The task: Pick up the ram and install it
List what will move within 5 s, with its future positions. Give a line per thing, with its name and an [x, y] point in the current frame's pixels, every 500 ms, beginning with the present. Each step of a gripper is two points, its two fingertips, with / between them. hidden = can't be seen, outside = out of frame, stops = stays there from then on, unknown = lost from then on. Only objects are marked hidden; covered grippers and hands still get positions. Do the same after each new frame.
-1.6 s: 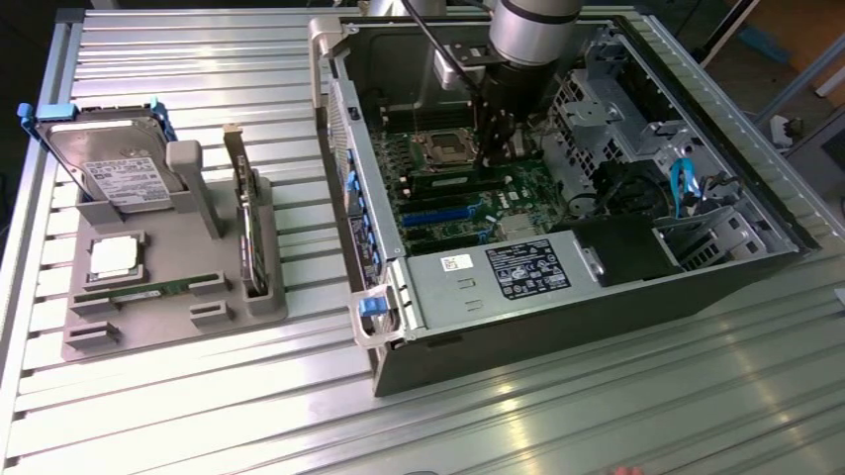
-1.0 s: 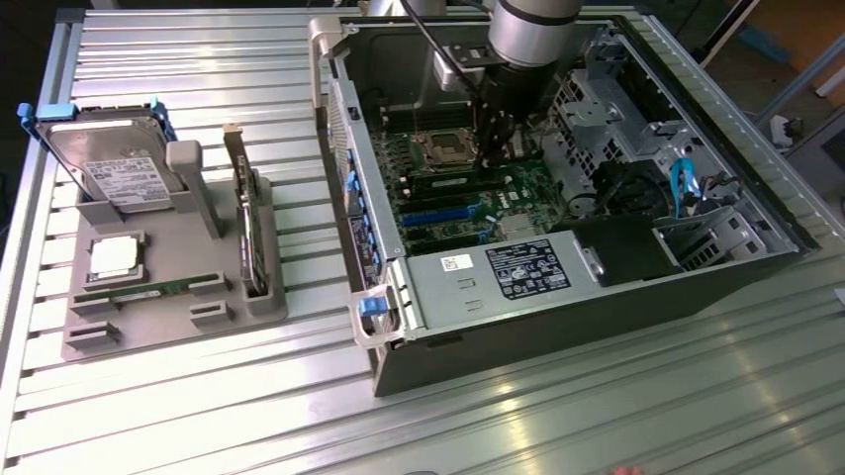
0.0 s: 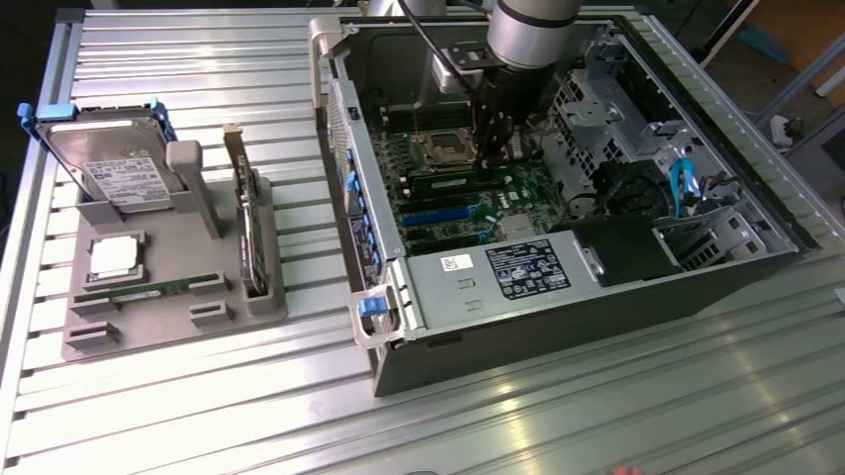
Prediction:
gripper: [483, 166]/[484, 167] [482, 164]/[485, 169] [482, 160]/[486, 169] [491, 140]/[495, 150] [498, 124]/[502, 133] [502, 113]/[507, 123] [504, 107]/[509, 117] [505, 105]/[510, 114] [506, 103]/[511, 113] stops

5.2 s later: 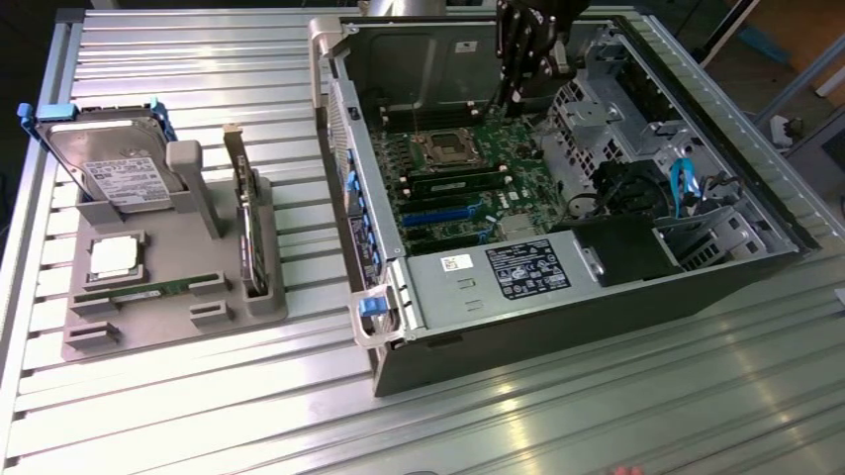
gripper: [509, 97]/[514, 107] [509, 97]/[514, 107] [510, 99]/[512, 104] [511, 102]/[511, 102] [511, 102]/[511, 102] [513, 101]/[513, 102] [524, 100]/[524, 101] [527, 100]/[528, 100] [526, 104]/[526, 104] [523, 110]/[523, 110] [520, 117]/[520, 118]

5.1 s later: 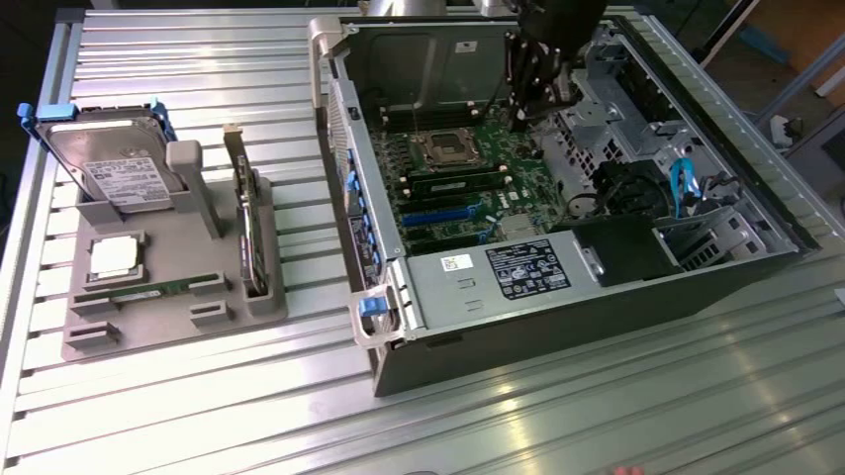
gripper: [518, 120]/[519, 120] [514, 129]/[515, 129] [511, 136]/[511, 136] [508, 144]/[508, 144] [505, 150]/[505, 151] [502, 156]/[502, 156] stops

